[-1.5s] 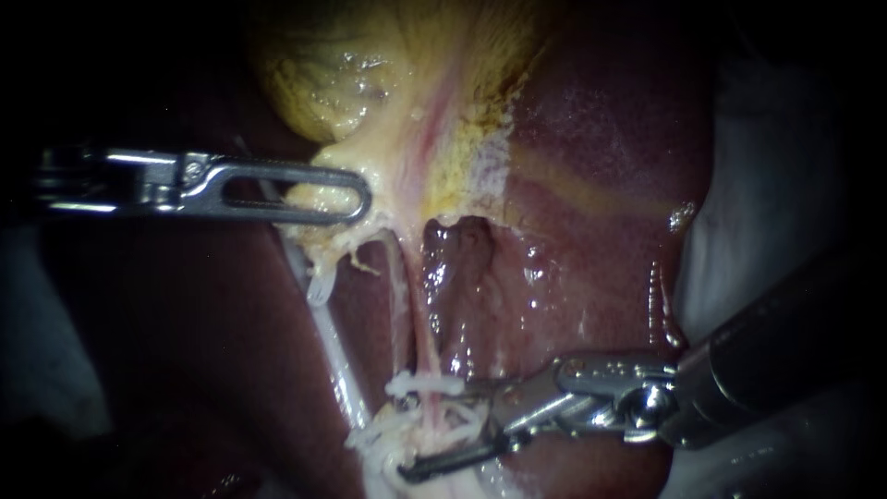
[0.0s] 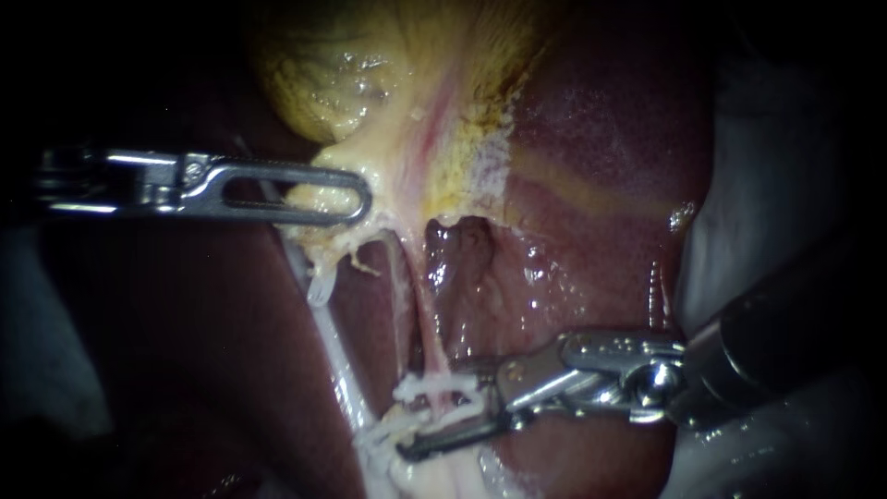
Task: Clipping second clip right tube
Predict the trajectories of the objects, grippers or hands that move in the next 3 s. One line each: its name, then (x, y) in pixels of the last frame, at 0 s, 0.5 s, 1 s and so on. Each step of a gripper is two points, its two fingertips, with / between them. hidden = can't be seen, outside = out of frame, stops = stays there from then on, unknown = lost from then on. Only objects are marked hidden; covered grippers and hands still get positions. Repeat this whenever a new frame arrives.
white surgical clip: (442, 409) (450, 387) (456, 368) (460, 352) (446, 366) (421, 378) (419, 371)
right gripper: (401, 452)/(405, 380) (407, 430)/(412, 356) (411, 413)/(417, 337) (414, 399)/(421, 320) (402, 410)/(407, 333) (376, 420)/(383, 344) (375, 394)/(377, 359)

